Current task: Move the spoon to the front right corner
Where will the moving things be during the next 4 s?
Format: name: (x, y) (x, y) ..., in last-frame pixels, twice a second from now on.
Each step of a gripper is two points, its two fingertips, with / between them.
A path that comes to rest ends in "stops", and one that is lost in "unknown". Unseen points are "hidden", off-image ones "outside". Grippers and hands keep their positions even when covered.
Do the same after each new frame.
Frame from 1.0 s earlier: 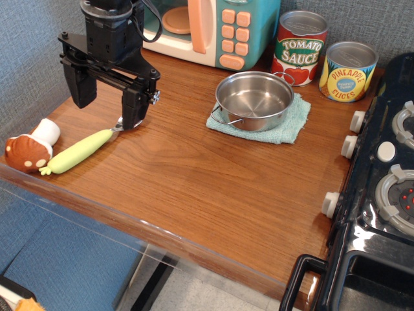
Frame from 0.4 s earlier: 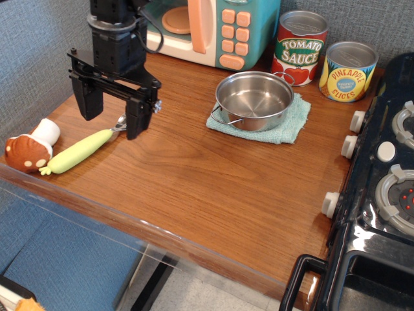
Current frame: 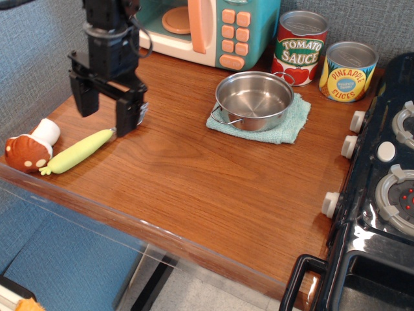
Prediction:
spoon with yellow-green handle: (91, 144) (91, 144) (91, 144) (88, 147) (118, 111) (205, 161) (252, 186) (257, 192) (256, 194)
black robot gripper: (89, 114)/(124, 134) (75, 131)/(111, 149) (72, 146)/(105, 161) (77, 150)/(97, 159) (109, 113)/(130, 119) (195, 164)/(217, 170) (237, 191)/(262, 199) (231, 195)/(273, 208) (223, 155)/(278, 172)

